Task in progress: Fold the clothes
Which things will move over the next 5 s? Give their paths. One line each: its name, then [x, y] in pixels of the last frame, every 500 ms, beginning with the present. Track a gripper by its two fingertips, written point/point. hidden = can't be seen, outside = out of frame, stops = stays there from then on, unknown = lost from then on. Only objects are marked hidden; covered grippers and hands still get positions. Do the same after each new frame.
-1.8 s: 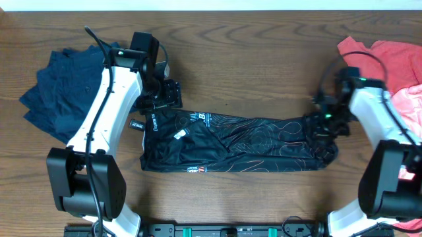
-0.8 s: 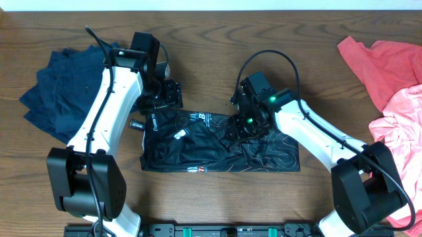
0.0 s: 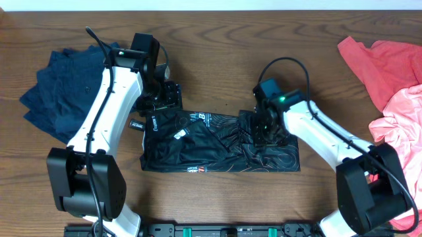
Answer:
black patterned jersey: [220, 142] [220, 142] [220, 142] [220, 142] [220, 142] [206, 143] [214, 144] [223, 144] [232, 145] [237, 145] [237, 145]
robot's left gripper: [159, 112]/[181, 108] [159, 112]/[181, 108] [152, 118]/[178, 114] [135, 138]/[165, 133] [155, 141]/[164, 139] [142, 133]/[143, 133] [193, 130]/[194, 130] [248, 136]/[249, 136] [236, 122]/[251, 123] [167, 108]/[182, 102] [166, 109]/[182, 103]
robot's right gripper: [255, 146]/[268, 146] [246, 148]/[247, 148] [241, 157]/[251, 154] [274, 130]/[292, 129] [275, 130]/[293, 129] [297, 126]/[315, 128] [309, 127]/[327, 129] [309, 129]/[328, 132] [290, 128]/[309, 128] [236, 136]/[251, 131] [266, 132]/[268, 132]

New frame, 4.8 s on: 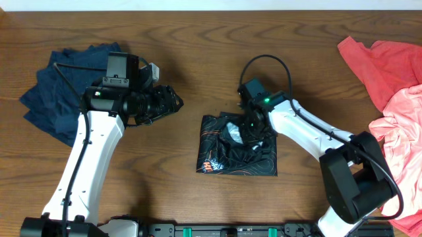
black patterned jersey: [237, 145] [237, 145] [237, 145] [241, 146] [249, 146] [249, 147] [248, 146] [232, 132] [147, 98] [77, 92] [76, 92]
robot's left gripper: [166, 109]/[182, 102] [166, 109]/[182, 103] [166, 109]/[182, 103] [166, 110]/[182, 104] [164, 111]/[183, 104] [178, 117]/[204, 114] [214, 133]/[236, 132] [213, 125]/[213, 125] [96, 64]/[97, 64] [28, 108]/[54, 88] [74, 86]/[100, 70]
robot's right gripper: [250, 138]/[250, 138] [288, 124]/[296, 125] [242, 143]/[255, 139] [254, 158]/[254, 158] [283, 168]/[290, 167] [299, 154]/[308, 155] [307, 137]/[323, 141] [307, 137]/[323, 141] [307, 137]/[323, 141] [308, 138]/[323, 141] [281, 109]/[302, 111]

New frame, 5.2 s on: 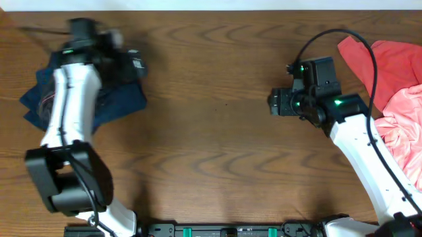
robot's left gripper: [126, 79]/[155, 72] [153, 130]/[184, 130] [140, 121]/[175, 129] [122, 145]/[160, 153] [124, 155]/[161, 163] [124, 163]/[161, 170] [124, 163]/[161, 170] [124, 163]/[161, 170] [124, 163]/[161, 170] [116, 165]/[151, 164] [115, 133]/[150, 132]
robot's right gripper: [266, 98]/[293, 97] [281, 120]/[313, 125] [298, 125]/[334, 127] [305, 158]/[342, 161] [306, 166]/[343, 168] [308, 148]/[345, 145] [301, 134]/[337, 131] stops

